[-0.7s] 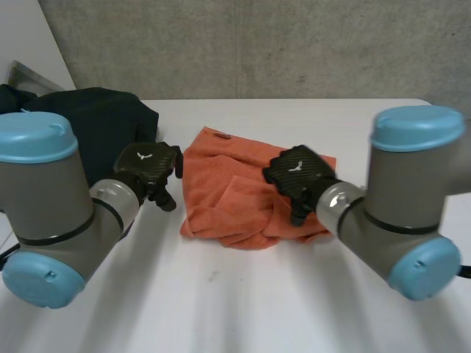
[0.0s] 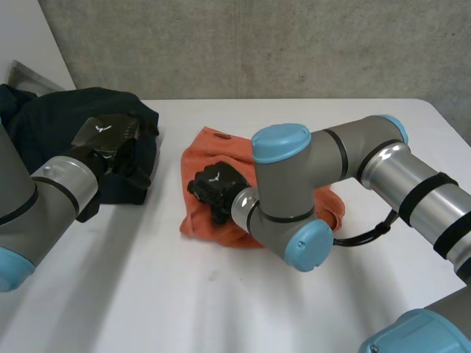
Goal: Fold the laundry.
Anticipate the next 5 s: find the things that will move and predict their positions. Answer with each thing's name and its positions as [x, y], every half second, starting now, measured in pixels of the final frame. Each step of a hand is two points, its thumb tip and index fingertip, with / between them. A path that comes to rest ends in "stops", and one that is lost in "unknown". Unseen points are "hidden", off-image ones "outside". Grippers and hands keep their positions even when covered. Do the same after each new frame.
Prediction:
orange towel: [258, 193] [272, 184] [287, 175] [283, 168] [286, 170] [283, 187] [282, 184] [282, 181] [288, 180] [294, 178] [294, 215]
left robot hand: [146, 183]/[155, 135] [173, 189]/[182, 148] [201, 196]/[209, 161] [181, 210]/[187, 160] [166, 172]/[163, 159] [156, 137]/[160, 122] [153, 174]/[159, 159] [150, 201]/[157, 187] [144, 202]/[151, 188] [138, 205]/[145, 192] [136, 208]/[156, 184]
right robot hand: [219, 220]/[194, 192] [258, 155]/[240, 130] [298, 91]/[287, 68] [296, 71]/[287, 47] [355, 67]/[349, 41] [395, 134]/[388, 113] [391, 186]/[379, 156] [394, 220]/[378, 182] [417, 205]/[403, 178] [439, 196]/[427, 187] [469, 204]/[458, 193]

